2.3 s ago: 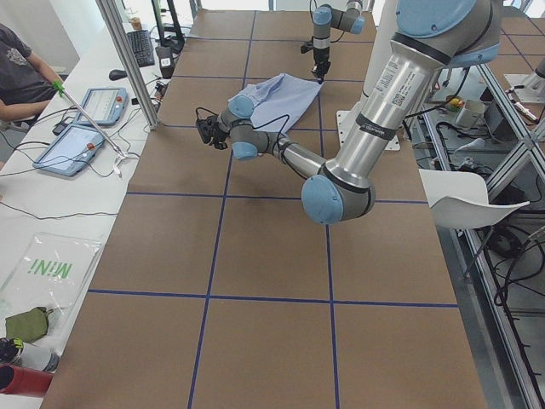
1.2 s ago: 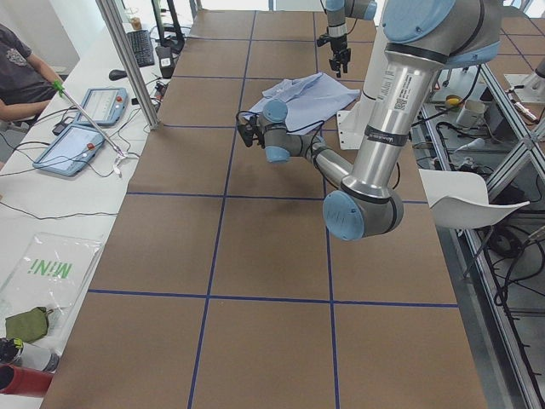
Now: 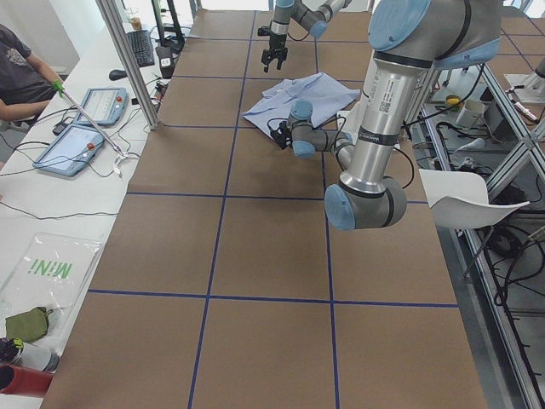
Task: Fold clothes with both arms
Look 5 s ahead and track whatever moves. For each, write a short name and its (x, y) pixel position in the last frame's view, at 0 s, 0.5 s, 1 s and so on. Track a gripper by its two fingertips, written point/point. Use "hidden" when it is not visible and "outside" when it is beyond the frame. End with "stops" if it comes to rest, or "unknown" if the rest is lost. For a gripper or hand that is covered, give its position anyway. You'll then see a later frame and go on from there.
light blue shirt: (303, 102) (298, 106) (293, 110) (281, 116) (260, 125) stops
robot's left gripper: (292, 146)/(285, 138) (288, 143)/(286, 141) (281, 139)/(281, 139) (241, 141)/(241, 141) (204, 145)/(204, 144) (207, 146)/(204, 136) (218, 148)/(216, 137) (220, 156)/(218, 144) stops
robot's right gripper: (266, 72)/(278, 70) (266, 73)/(278, 70) (266, 73)/(278, 71) (265, 74)/(277, 71) (264, 75)/(276, 72) (263, 87)/(275, 83) (276, 106)/(281, 97) (279, 116)/(278, 103) (276, 119)/(274, 105) (274, 110)/(271, 96) (277, 98)/(274, 84)

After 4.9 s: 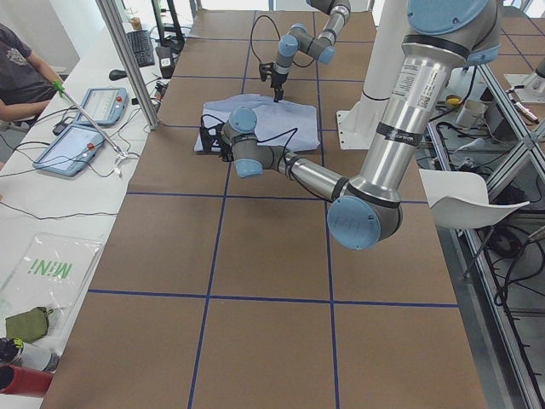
robot's left gripper: (221, 155)/(218, 143) (223, 151)/(220, 139) (223, 150)/(220, 138) (222, 151)/(219, 138) (222, 150)/(219, 138) (222, 152)/(219, 140) (222, 152)/(219, 140) (222, 152)/(219, 140) (223, 152)/(220, 140) (230, 148)/(226, 136) (277, 146)/(270, 136)
robot's right gripper: (276, 100)/(273, 87) (279, 94)/(276, 81) (284, 100)/(291, 90) (297, 108)/(310, 104) (304, 110)/(318, 108) (305, 111)/(319, 109) (307, 112)/(319, 111) (311, 113)/(315, 113) (311, 111)/(312, 111) stops

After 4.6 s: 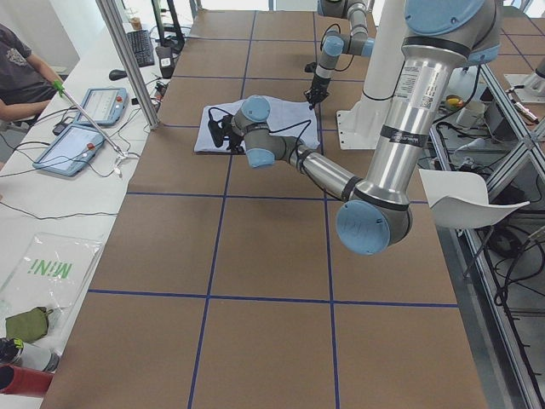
light blue shirt: (258, 126) (258, 126) (258, 126) (258, 126) (259, 125) (262, 122) (265, 120) (261, 120) (254, 122) (247, 124) (244, 125)
robot's left gripper: (238, 146)/(233, 134) (285, 148)/(278, 138) (305, 152)/(298, 143) (312, 152)/(305, 144) (314, 153)/(309, 147) (312, 148)/(312, 147) (318, 125)/(317, 125) (295, 105)/(295, 105) (261, 110)/(261, 110) (243, 120)/(243, 120) (218, 137)/(215, 133)
robot's right gripper: (311, 109)/(312, 109) (311, 108)/(312, 108) (311, 108)/(312, 108) (312, 107)/(312, 107) (312, 106)/(313, 106) (312, 104)/(313, 104) (316, 91)/(317, 91) (298, 76)/(299, 76) (264, 75)/(264, 75) (243, 84)/(244, 84) (226, 98)/(230, 97)

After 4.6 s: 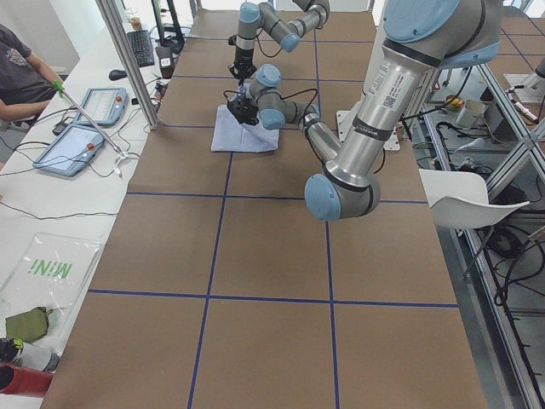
robot's left gripper: (239, 122)/(239, 122) (212, 140)/(208, 134) (199, 146)/(190, 127) (192, 156)/(190, 136) (186, 197)/(195, 176) (185, 244)/(201, 222) (185, 272)/(202, 247) (190, 278)/(206, 251) (191, 276)/(206, 249) (192, 276)/(206, 248) (190, 271)/(204, 244)
robot's right gripper: (240, 86)/(241, 86) (220, 98)/(226, 97) (201, 82)/(215, 78) (204, 65)/(215, 59) (215, 41)/(222, 34) (235, 17)/(237, 11) (247, 10)/(248, 3) (251, 10)/(251, 3) (255, 12)/(256, 6) (259, 15)/(259, 8) (260, 15)/(261, 9)

